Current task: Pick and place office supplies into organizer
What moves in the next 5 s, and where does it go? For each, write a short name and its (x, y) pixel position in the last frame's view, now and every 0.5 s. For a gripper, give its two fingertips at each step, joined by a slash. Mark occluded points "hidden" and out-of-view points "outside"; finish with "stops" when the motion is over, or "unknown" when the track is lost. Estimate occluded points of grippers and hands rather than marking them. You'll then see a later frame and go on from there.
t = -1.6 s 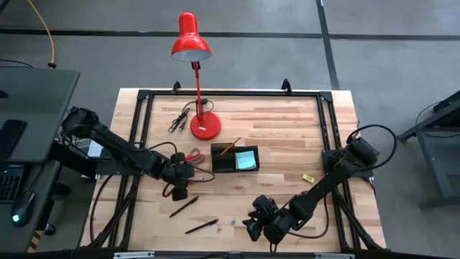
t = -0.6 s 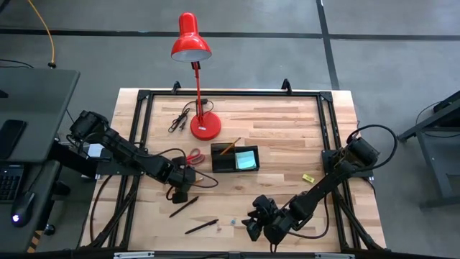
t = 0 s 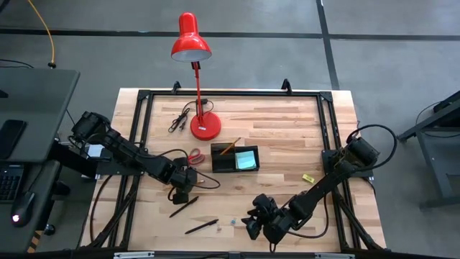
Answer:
yellow pencil: (189, 186) (199, 183) (209, 179) (213, 172) (213, 162) (213, 156) (213, 157) (213, 157) (213, 157) (220, 150) (227, 142)
robot's left gripper: (188, 185)/(188, 185) (191, 185)/(191, 185) (211, 185)/(211, 185) (218, 160)/(218, 160) (217, 155)/(217, 155) (216, 153)/(216, 153) (216, 154)/(216, 154) (216, 154)/(216, 154) (216, 152)/(216, 153) (206, 138)/(205, 144) (181, 120)/(181, 123)
robot's right gripper: (241, 219)/(246, 213) (236, 211)/(242, 205) (240, 201)/(245, 193) (240, 187)/(245, 179) (224, 162)/(229, 154) (219, 153)/(223, 144) (218, 145)/(223, 138) (218, 142)/(220, 138) (219, 138)/(219, 138) (226, 133)/(226, 133) (235, 125)/(235, 125)

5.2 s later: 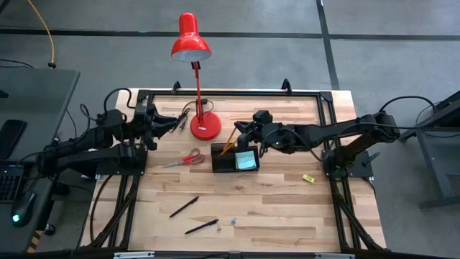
yellow pencil: (229, 140) (225, 142) (224, 143) (225, 146) (225, 148) stops
robot's left gripper: (177, 119)/(177, 123) (178, 122)/(178, 126) (178, 124)/(178, 128) (178, 124)/(178, 128) (178, 124)/(178, 128) (178, 124)/(178, 128) (179, 127)/(178, 131) (180, 131)/(179, 135) (183, 148)/(182, 152) (177, 174)/(177, 177) (183, 196)/(183, 199)
robot's right gripper: (236, 123)/(236, 123) (228, 129)/(228, 129) (226, 130)/(226, 130) (227, 133)/(228, 132) (229, 136)/(233, 133) (224, 142)/(233, 136) (224, 146)/(233, 141) (240, 149)/(250, 142) (253, 157)/(262, 148) (266, 164)/(276, 153) (249, 182)/(257, 170)

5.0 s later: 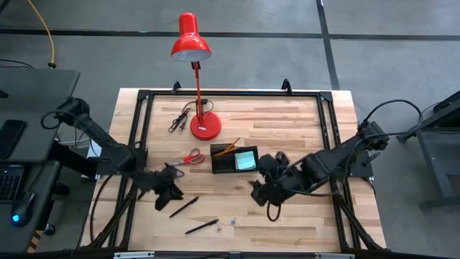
black pen: (184, 206) (184, 206) (184, 206) hidden hidden (185, 206) hidden hidden (213, 177) hidden hidden
robot's left gripper: (183, 196)/(183, 199) (192, 203)/(193, 208) (190, 197)/(192, 202) (185, 201)/(187, 205) (186, 203)/(187, 206) (187, 204)/(187, 205) (198, 205)/(198, 205) (217, 192)/(217, 192) (214, 172)/(214, 172) (239, 149)/(239, 149) (243, 132)/(243, 132)
robot's right gripper: (249, 182)/(257, 170) (249, 187)/(254, 177) (250, 191)/(256, 181) (251, 191)/(256, 180) (253, 189)/(258, 178) (254, 186)/(259, 176) (249, 182)/(255, 172) (246, 170)/(251, 161) (271, 162)/(271, 158) (269, 149)/(271, 139) (264, 144)/(266, 135)

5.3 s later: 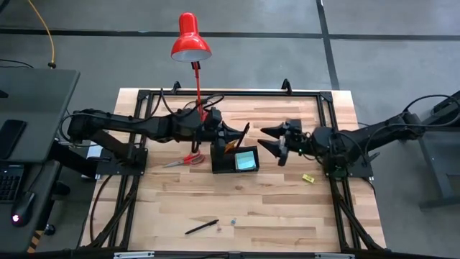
yellow pencil: (225, 148) (225, 148) (225, 148) (225, 148) (225, 148) (225, 148) (225, 147) (226, 143) (227, 139) stops
black pen: (242, 137) (242, 139) (242, 140) (242, 140) (243, 139) (238, 140) (230, 142) (231, 138) (232, 135) (232, 138) hidden
black desk organizer with blue sticky notes: (234, 159) (234, 159) (234, 159) (234, 159) (234, 159) (234, 159) (234, 158) (234, 155) (234, 151) stops
robot's left gripper: (243, 134)/(243, 134) (244, 136)/(244, 136) (244, 136)/(244, 136) (244, 136)/(244, 136) (237, 139)/(237, 141) (211, 128)/(212, 130) (201, 122)/(201, 124) (202, 126)/(202, 128) (202, 128)/(202, 131) stops
robot's right gripper: (257, 140)/(260, 130) (244, 139)/(247, 129) (242, 138)/(244, 129) (243, 134)/(243, 133) (243, 131)/(243, 131) (242, 129)/(242, 129) (228, 137)/(228, 137) (228, 136)/(228, 136) (230, 125)/(230, 125) (229, 133)/(229, 133) (232, 139)/(232, 139)

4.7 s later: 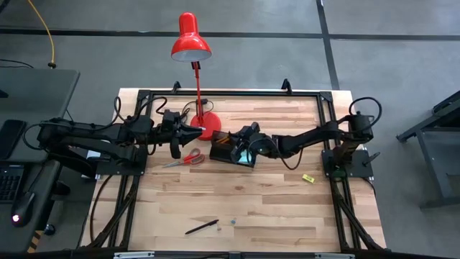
robot's left gripper: (202, 130)/(202, 132) (202, 130)/(202, 132) (202, 130)/(202, 132) (203, 131)/(203, 133) (200, 152)/(200, 155) (196, 186)/(196, 188) (206, 209)/(206, 212) (203, 218)/(204, 225) (205, 223)/(206, 230) (207, 223)/(207, 228) (208, 222)/(208, 223)
robot's right gripper: (229, 137)/(229, 137) (231, 141)/(233, 139) (227, 144)/(234, 137) (216, 144)/(221, 134) (223, 169)/(227, 158) (226, 174)/(230, 164) (242, 160)/(245, 148) (250, 168)/(253, 154) (254, 173)/(258, 159) (256, 172)/(259, 158) (257, 170)/(261, 157)

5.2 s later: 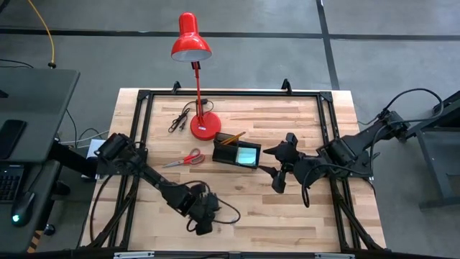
black pen: hidden (221, 226) (221, 226) (221, 226) (221, 226) (221, 226) (221, 226) (222, 225) (222, 223) (213, 235) hidden
robot's left gripper: (210, 213)/(210, 213) (217, 202)/(217, 202) (221, 198)/(221, 198) (215, 210)/(211, 217) (216, 213)/(210, 219) (216, 218)/(212, 224) (213, 217)/(209, 222) (210, 221)/(210, 221) (212, 215)/(212, 215) (210, 213)/(210, 213) (221, 237)/(220, 238)
robot's right gripper: (258, 166)/(263, 153) (259, 167)/(263, 153) (263, 163)/(268, 150) (266, 159)/(273, 148) stops

